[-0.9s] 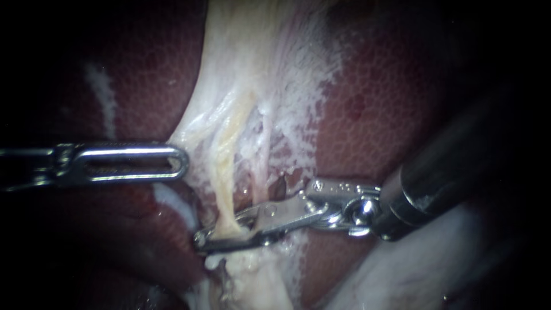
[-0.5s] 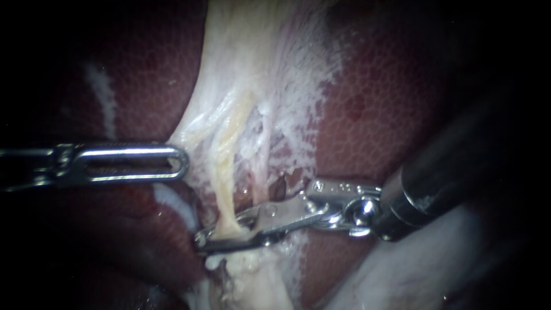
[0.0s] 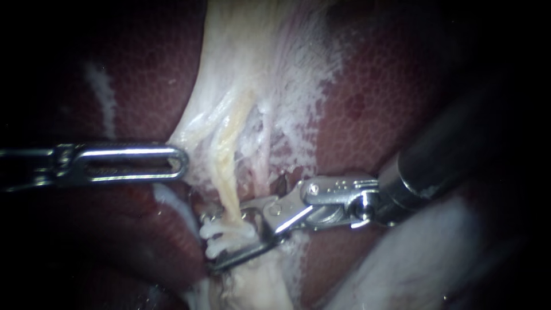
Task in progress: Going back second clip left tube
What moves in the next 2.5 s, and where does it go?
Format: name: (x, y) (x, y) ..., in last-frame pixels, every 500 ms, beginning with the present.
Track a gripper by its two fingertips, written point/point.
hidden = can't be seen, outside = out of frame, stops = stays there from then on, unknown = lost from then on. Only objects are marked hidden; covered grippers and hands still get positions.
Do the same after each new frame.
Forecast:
white surgical clip: (227, 230) (229, 232) (230, 232) (230, 232) (234, 232) (239, 231)
left gripper: (189, 163)/(185, 157) (189, 165)/(185, 159) (189, 165)/(185, 159) (189, 165)/(185, 159) (194, 166)/(191, 160) (203, 167)/(200, 161)
right gripper: (201, 220)/(210, 268) (195, 213)/(207, 270) (241, 198)/(252, 257) (286, 184)/(297, 244) (313, 170)/(324, 231) (328, 158)/(338, 219)

